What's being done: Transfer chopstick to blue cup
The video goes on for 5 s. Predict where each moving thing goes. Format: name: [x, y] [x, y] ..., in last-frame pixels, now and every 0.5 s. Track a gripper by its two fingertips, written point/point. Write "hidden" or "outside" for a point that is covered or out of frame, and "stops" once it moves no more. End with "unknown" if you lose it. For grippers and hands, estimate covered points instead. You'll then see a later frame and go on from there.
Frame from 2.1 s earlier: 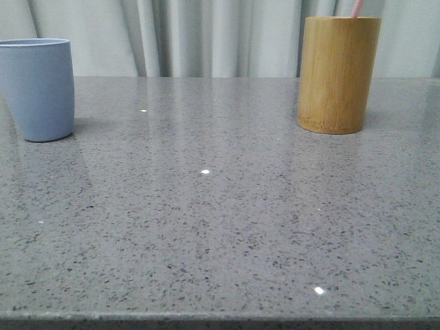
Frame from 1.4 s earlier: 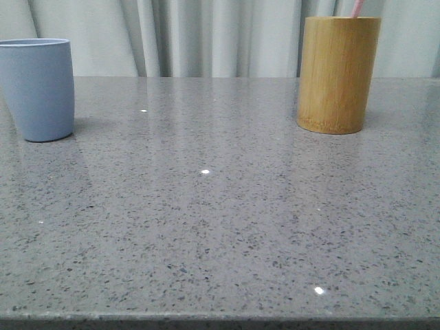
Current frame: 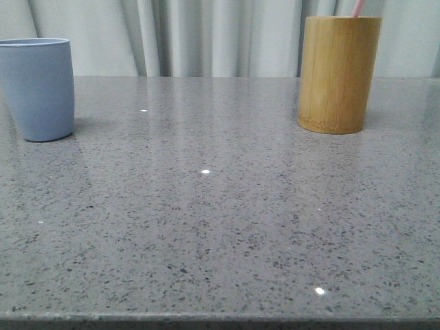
blue cup: [38, 89] [38, 89] [38, 89] [38, 89] [38, 89] [46, 81] [98, 52] [218, 72] [221, 87] [223, 93] [223, 93]
black gripper: outside outside outside outside [26, 26]/[1, 31] [35, 52]/[10, 58] [69, 21]/[56, 26] [199, 43]/[187, 45] [206, 60]/[191, 63] outside outside

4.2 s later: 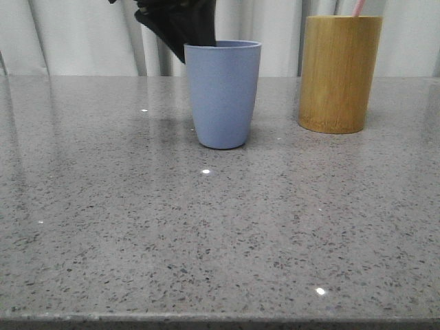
pink chopstick: [344, 49] [344, 49] [344, 49] [344, 49] [344, 49] [344, 49] [344, 49] [347, 47] [349, 44] [339, 23] hidden

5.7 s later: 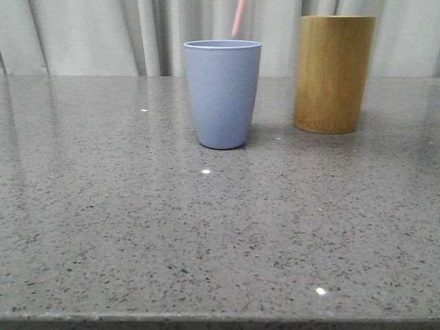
pink chopstick: [242, 0] [225, 36] [252, 55] [245, 60] stops

